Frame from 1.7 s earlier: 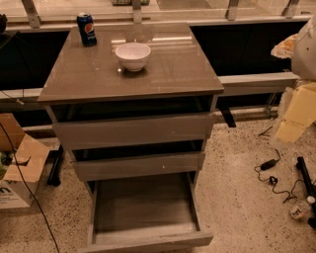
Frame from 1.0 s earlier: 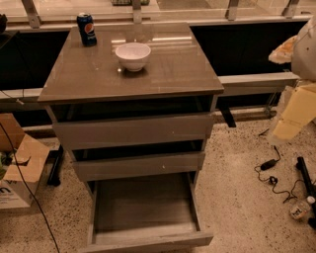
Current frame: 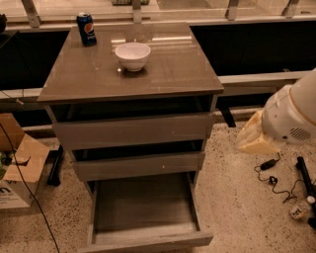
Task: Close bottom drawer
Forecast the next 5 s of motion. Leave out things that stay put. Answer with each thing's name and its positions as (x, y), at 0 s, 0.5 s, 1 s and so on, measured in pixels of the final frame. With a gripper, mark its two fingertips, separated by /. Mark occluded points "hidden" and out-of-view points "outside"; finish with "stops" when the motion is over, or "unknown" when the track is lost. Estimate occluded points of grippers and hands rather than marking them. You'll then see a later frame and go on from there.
robot gripper with yellow fingers: (238, 148)/(238, 139) (232, 161)/(232, 154) (225, 176)/(225, 170) (218, 192)/(218, 186) (212, 208)/(211, 203) (207, 213)/(207, 208) (206, 215)/(205, 210) (204, 215)/(203, 210) (201, 212)/(201, 208) (203, 214)/(203, 210) (200, 225)/(200, 220)

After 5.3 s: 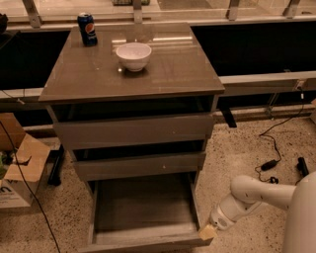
grey wooden drawer: (144, 211) (144, 211) (144, 211) (144, 211) (144, 210) (144, 207) (143, 202) (143, 197) (143, 191) (142, 187) (142, 186)
robot gripper with yellow fingers: (198, 235)/(198, 231) (196, 245)/(196, 241) (192, 251)/(192, 246) (191, 251)/(191, 248) (190, 251)/(190, 248) (187, 247)/(187, 243) (183, 241)/(183, 237) (181, 234)/(181, 230) (179, 229)/(179, 225) (176, 222)/(176, 218) (176, 223)/(176, 219)

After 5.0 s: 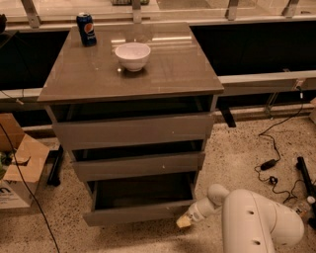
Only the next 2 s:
grey wooden drawer: (142, 186) (142, 186) (142, 184) (142, 181) (142, 178)
robot gripper with yellow fingers: (176, 223)/(176, 219) (175, 220)/(175, 216) (174, 215)/(174, 211) (173, 211)/(174, 207) (173, 204)/(174, 200)

